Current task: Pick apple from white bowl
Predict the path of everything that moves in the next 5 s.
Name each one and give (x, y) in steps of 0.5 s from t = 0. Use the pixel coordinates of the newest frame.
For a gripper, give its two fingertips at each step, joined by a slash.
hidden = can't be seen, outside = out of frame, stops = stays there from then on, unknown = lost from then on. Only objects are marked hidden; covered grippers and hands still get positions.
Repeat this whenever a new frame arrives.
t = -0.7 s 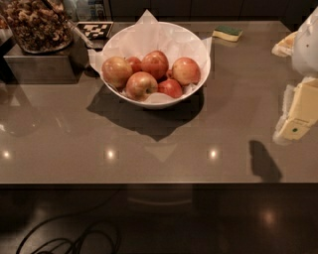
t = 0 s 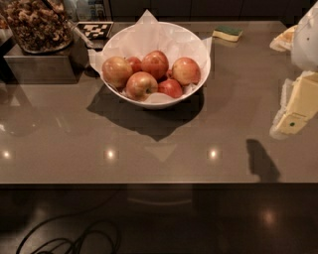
robot gripper: (276, 134)/(272, 46) (265, 114)/(258, 34) (253, 99)/(242, 28) (241, 90)/(229, 25) (230, 89)/(221, 24) (213, 86)/(204, 25) (205, 87)/(196, 28) (200, 85)/(194, 33) (193, 78)/(190, 46) (186, 76)/(184, 52) (187, 83)/(184, 38)

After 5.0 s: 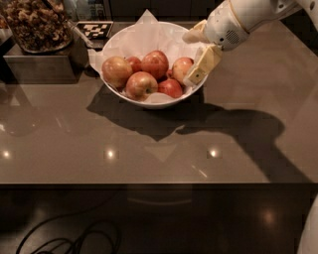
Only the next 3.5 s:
red-yellow apple: (186, 71) (186, 71) (186, 71) (186, 71) (186, 71) (186, 71) (188, 70) (188, 59)
robot gripper: (187, 83)/(184, 38) (187, 82)/(185, 43) (185, 82)/(184, 48) (182, 84)/(181, 53) (180, 85)/(178, 58) (179, 84)/(178, 61) (181, 83)/(179, 59) (182, 72)/(178, 50)

